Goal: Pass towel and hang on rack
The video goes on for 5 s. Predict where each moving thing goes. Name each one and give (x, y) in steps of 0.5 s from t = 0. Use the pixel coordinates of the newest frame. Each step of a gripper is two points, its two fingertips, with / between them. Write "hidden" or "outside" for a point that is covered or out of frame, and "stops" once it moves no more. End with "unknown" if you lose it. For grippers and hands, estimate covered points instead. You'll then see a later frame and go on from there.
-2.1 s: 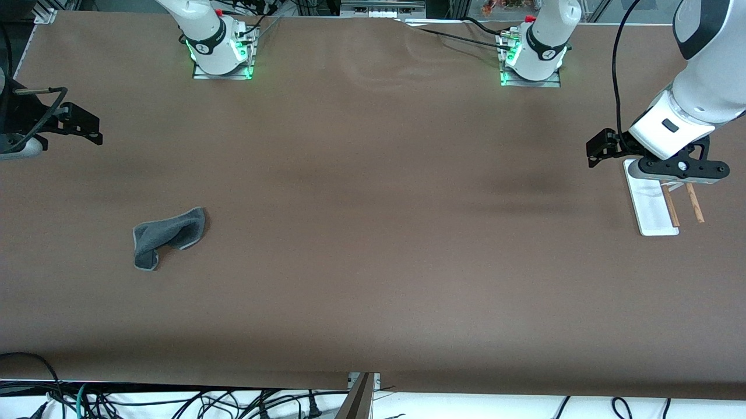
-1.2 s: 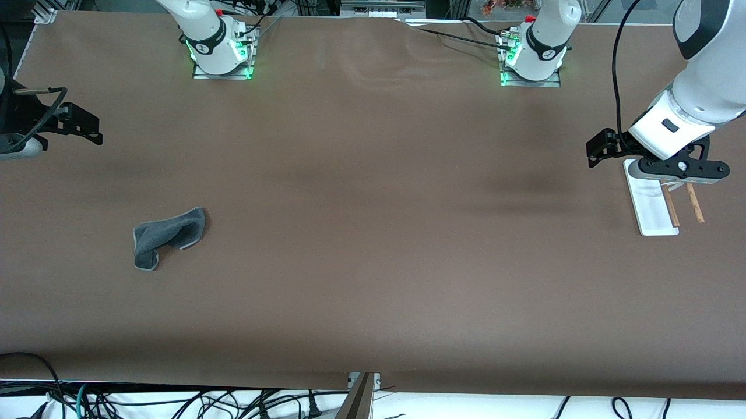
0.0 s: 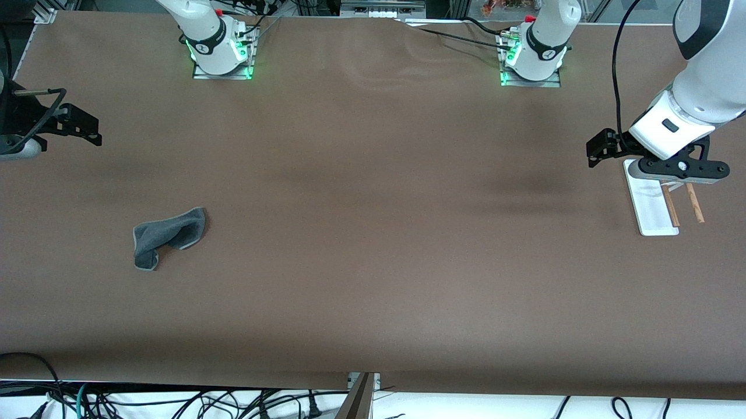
robot's right gripper: (47, 146)/(98, 142) (52, 154)/(101, 150) (52, 177)/(98, 174) (72, 206)/(113, 204) (104, 235)/(141, 232) (118, 248)/(152, 243) (132, 262)/(164, 256) (131, 269)/(163, 260) (132, 269)/(163, 259) (137, 268)/(161, 261) (143, 266)/(158, 262)

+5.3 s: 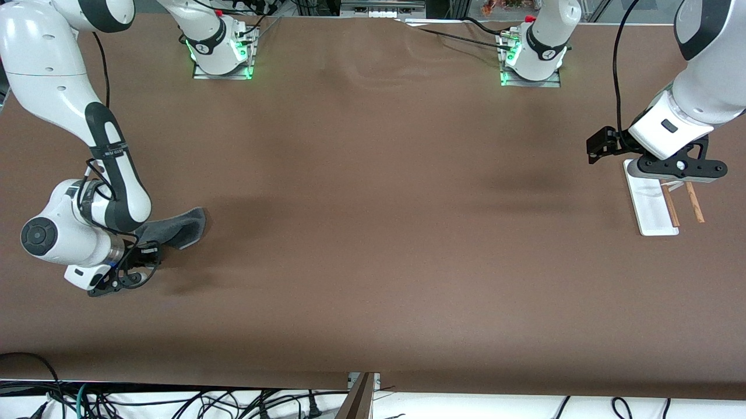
dark gray towel: (168, 235) (170, 234) (174, 234) (184, 241) (194, 248) (217, 248) (271, 235) (335, 216) (388, 193) (408, 180) (413, 176)
robot's left gripper: (591, 161)/(636, 165) (591, 160)/(636, 164) (590, 160)/(635, 163) (585, 158)/(630, 163) (575, 160)/(617, 166) (545, 165)/(580, 179) (511, 165)/(534, 190) (489, 171)/(494, 207) (448, 180)/(444, 219) (421, 169)/(414, 205) (430, 156)/(420, 190)
robot's right gripper: (147, 264)/(156, 261) (152, 260)/(153, 259) (152, 257)/(153, 256) (146, 255)/(147, 254) (163, 249)/(164, 249) (189, 242)/(190, 242) (248, 227)/(249, 227) (313, 204)/(315, 204) (377, 181)/(378, 180) (414, 164)/(415, 164) (414, 166)/(415, 166)

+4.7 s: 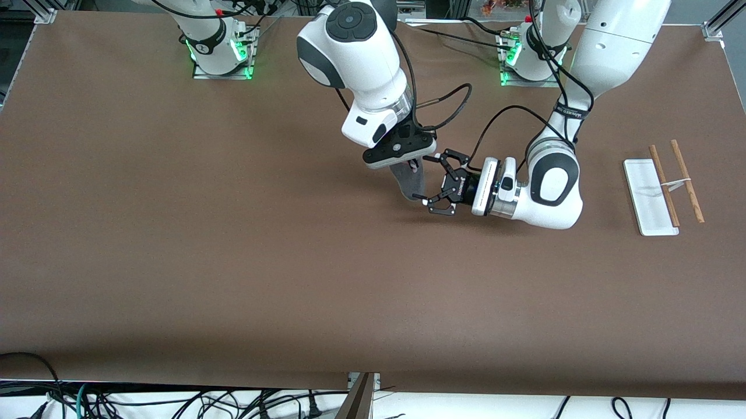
dark gray towel: (409, 177) (415, 175) (411, 173) (411, 173) (423, 189) (452, 199) (521, 190) (590, 181) (634, 176) (662, 174) (674, 173)
robot's left gripper: (423, 160)/(413, 195) (430, 157)/(420, 190) (423, 164)/(417, 184) (420, 175)/(420, 176) (423, 177)/(423, 178) (439, 182)/(438, 183) (507, 181)/(507, 182) (606, 168)/(606, 169) (672, 158)/(672, 159) (702, 156)/(702, 157) (711, 156)/(711, 157)
robot's right gripper: (413, 166)/(415, 165) (414, 166)/(416, 166) (414, 167)/(415, 167) (413, 168)/(414, 167) (407, 171)/(419, 168) (387, 176)/(426, 166) (353, 189)/(393, 178) (285, 201)/(328, 190) (217, 216)/(264, 208) (151, 216)/(202, 212) (70, 198)/(122, 201)

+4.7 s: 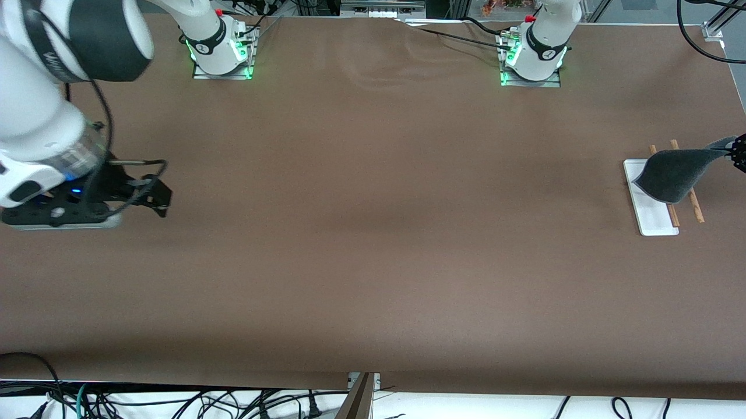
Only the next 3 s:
robot's left gripper: (710, 153)/(710, 154) (711, 161)/(711, 162) (708, 170)/(708, 171) (701, 171)/(704, 188) (728, 166)/(738, 197) (721, 167)/(739, 198) (656, 180)/(683, 206)
robot's right gripper: (107, 213)/(160, 212) (46, 184)/(99, 185) (46, 155)/(96, 155) (55, 151)/(105, 150) stops

